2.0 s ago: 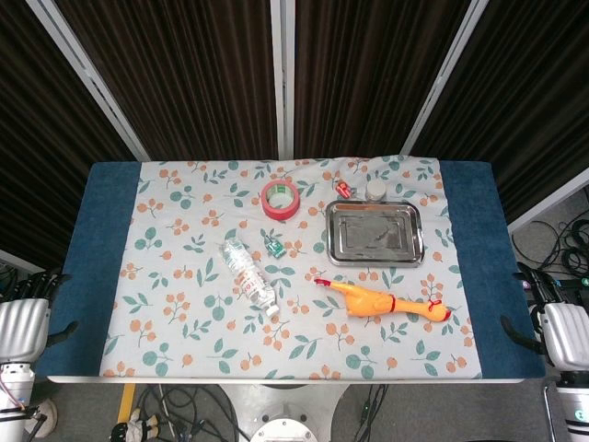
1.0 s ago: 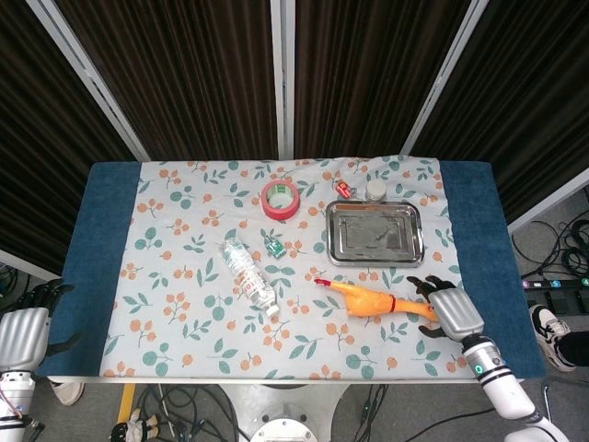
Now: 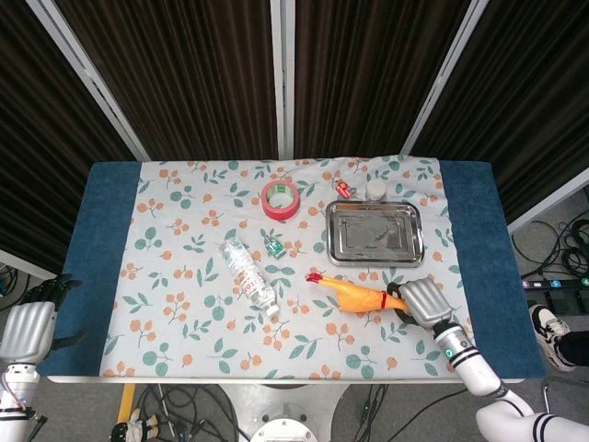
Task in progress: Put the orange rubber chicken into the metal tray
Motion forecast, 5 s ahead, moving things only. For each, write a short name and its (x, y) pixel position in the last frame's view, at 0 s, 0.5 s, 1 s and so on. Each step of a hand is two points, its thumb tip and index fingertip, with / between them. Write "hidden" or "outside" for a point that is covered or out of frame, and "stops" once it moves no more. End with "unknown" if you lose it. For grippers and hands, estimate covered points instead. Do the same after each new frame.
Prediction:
orange rubber chicken: (373, 297) (351, 267) (284, 239) (241, 228) (225, 225) (222, 230) stops
left robot hand: (87, 329)/(81, 282) (147, 282)/(143, 225) (192, 260)/(189, 194) (210, 255)/(210, 192) (213, 252)/(212, 191) (215, 250)/(216, 205) (215, 248)/(215, 217) (218, 248)/(214, 212) (222, 250)/(214, 199) (216, 254)/(215, 204) (211, 247)/(213, 217)
right robot hand: (396, 309)/(389, 291) (383, 274)/(370, 253) (318, 243)/(307, 226) (274, 234)/(266, 215) (255, 234)/(248, 215) (252, 239)/(245, 221) (256, 243)/(248, 225) stops

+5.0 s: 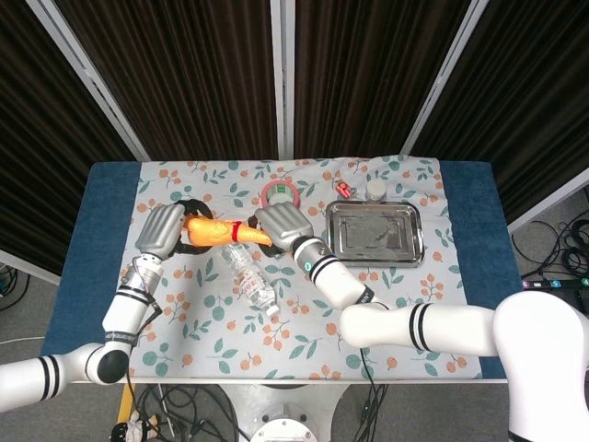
orange rubber chicken: (223, 231) (224, 233) (225, 232) (224, 229) (223, 231) (226, 231) (226, 233) (243, 228) (301, 226) (364, 222) (365, 233)
left robot hand: (211, 247)/(213, 217) (213, 249)/(210, 222) (216, 252)/(207, 192) (210, 250)/(206, 191) (207, 250)/(208, 196) (207, 247)/(207, 215) (207, 249)/(208, 217) (206, 252)/(197, 200) (180, 255)/(172, 196) (165, 256)/(155, 197) (161, 259)/(150, 200)
right robot hand: (259, 244)/(251, 227) (260, 242)/(253, 225) (263, 242)/(256, 226) (259, 243)/(252, 227) (257, 244)/(251, 227) (257, 244)/(252, 227) (259, 246)/(253, 229) (275, 242)/(269, 225) (333, 242)/(326, 224) (393, 240)/(387, 221) (394, 251)/(383, 219)

